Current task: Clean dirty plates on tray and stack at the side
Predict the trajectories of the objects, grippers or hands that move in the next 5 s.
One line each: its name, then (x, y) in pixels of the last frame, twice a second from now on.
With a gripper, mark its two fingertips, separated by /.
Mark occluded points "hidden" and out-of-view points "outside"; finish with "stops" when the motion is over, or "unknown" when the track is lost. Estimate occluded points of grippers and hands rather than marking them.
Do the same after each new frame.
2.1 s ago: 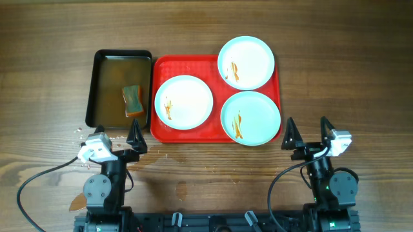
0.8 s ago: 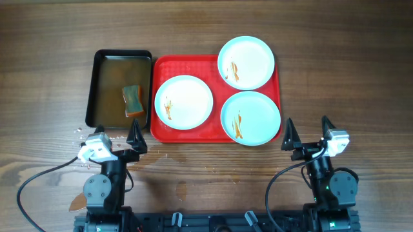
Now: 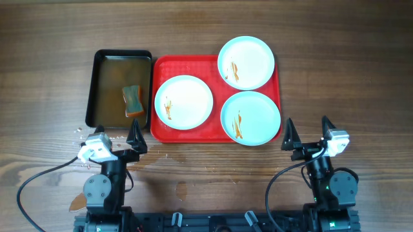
robot's left gripper: (102, 125)/(133, 120) (102, 125)/(133, 120) (102, 125)/(133, 120) (102, 125)/(133, 120) (102, 125)/(133, 120) (102, 125)/(133, 120) (102, 125)/(133, 120) (102, 125)/(133, 120) (102, 125)/(133, 120) (102, 125)/(133, 120) (110, 123)/(141, 121)

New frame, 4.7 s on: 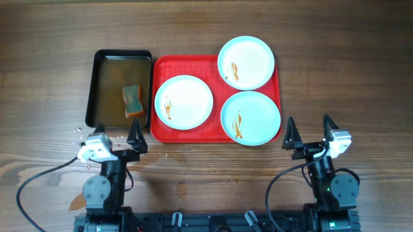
green and orange sponge: (133, 101) (133, 101) (133, 101) (133, 101) (133, 101) (133, 101) (134, 99) (135, 96) (144, 99) (159, 105) (169, 110)
robot's left gripper: (102, 124)/(134, 119) (106, 118)/(139, 116) (118, 108)/(150, 97) (119, 102)/(149, 92) (104, 98)/(133, 84) (107, 98)/(136, 86) (121, 102)/(138, 94) (135, 100)/(135, 100) (134, 89)/(134, 89) (152, 84)/(152, 84) (170, 113)/(170, 113)
robot's right gripper: (291, 117)/(324, 115) (283, 115)/(316, 105) (258, 71)/(283, 66) (212, 68)/(232, 65) (204, 98)/(215, 97) (207, 103)/(208, 103) stops

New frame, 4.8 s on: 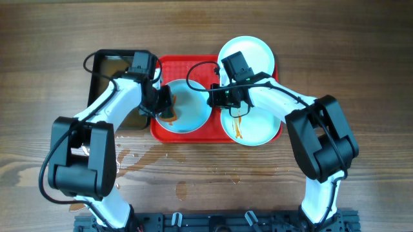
green and orange sponge: (168, 109) (170, 113) (171, 117) (187, 102) (198, 93) (191, 106) (193, 99) (189, 103) (188, 96) (177, 97) (171, 95)
robot's left gripper: (168, 105)/(168, 105) (178, 106)/(178, 106) (169, 115)/(169, 115) (197, 93)/(197, 93) (190, 83)/(190, 83) (199, 115)/(199, 115) (180, 93)/(180, 93) (180, 113)/(180, 113) (179, 92)/(179, 92) (176, 93)/(176, 93) (176, 94)/(176, 94)

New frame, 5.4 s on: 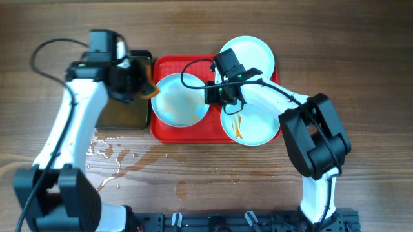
green and orange sponge: (147, 84) (120, 95) (120, 93) (122, 92) stops
light blue plate: (180, 100) (189, 88) (193, 66) (185, 70) (238, 78) (290, 86) (315, 92) stops
light blue plate: (250, 118) (250, 118) (250, 118) (250, 118) (250, 118) (250, 118) (250, 118) (250, 118) (248, 118) (203, 106) (202, 101)
robot's left gripper: (150, 83)/(150, 83) (117, 89)/(117, 89) (116, 87)/(116, 87) (119, 86)/(119, 86) (119, 86)/(119, 86) (119, 82)/(119, 82) stops
robot's right gripper: (207, 99)/(207, 99) (218, 84)/(219, 84) (219, 62)/(219, 62) (202, 67)/(202, 67) (228, 70)/(228, 70) (334, 95)/(334, 95) (339, 108)/(340, 108) (292, 98)/(308, 107) (275, 122)/(279, 123) (232, 108)/(232, 108) (224, 101)/(234, 103)

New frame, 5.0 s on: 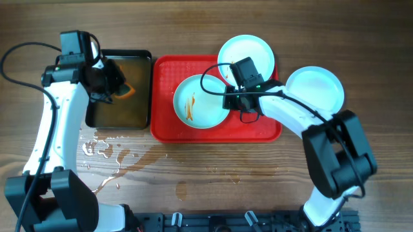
green and orange sponge: (123, 88) (172, 92) (185, 114) (184, 103) (167, 94) (148, 88) (128, 81) stops
light blue plate: (202, 101) (197, 101) (197, 105) (195, 101) (199, 96) (205, 93) (210, 89) (207, 76) (265, 69) (309, 70) (311, 80)
light blue plate: (246, 62) (246, 62) (246, 62) (246, 62) (246, 62) (246, 62) (246, 62) (246, 62) (246, 62) (244, 64) (240, 69)
robot's left gripper: (120, 81)/(120, 81) (171, 87)/(171, 87) (185, 112)/(185, 112) (180, 93)/(180, 93) (204, 105)/(204, 105) (175, 107)/(175, 107) (122, 73)/(122, 73) stops
robot's right gripper: (224, 101)/(234, 103) (223, 104)/(223, 104) (223, 105)/(223, 105) (223, 104)/(223, 104) (222, 104)/(223, 104) (221, 105)/(221, 105) (233, 91)/(233, 91) (235, 80)/(235, 80) (256, 76)/(256, 76) (343, 99)/(344, 99) (288, 65)/(303, 73)

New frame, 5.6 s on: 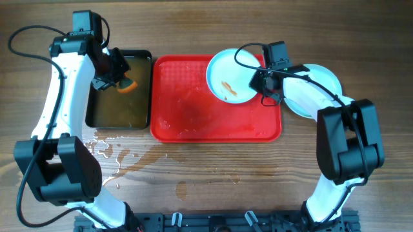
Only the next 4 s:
green and orange sponge: (125, 82) (125, 82) (130, 81) (165, 82) (194, 98) (203, 100) (207, 92) (206, 86) (201, 83)
light blue plate: (234, 75) (213, 98) (208, 93) (209, 91) (209, 94) (211, 89) (212, 84) (211, 85) (209, 87)
robot's left gripper: (122, 76)/(122, 76) (122, 76)/(122, 76) (124, 75)/(124, 75) (164, 78)/(164, 78) (196, 93)/(196, 93) (209, 100)/(210, 100) (191, 74)/(191, 74) (218, 111)/(218, 111) (196, 75)/(196, 75)
robot's right gripper: (259, 86)/(259, 86) (232, 81)/(246, 81) (238, 99)/(239, 99) (236, 95)/(237, 95) stops

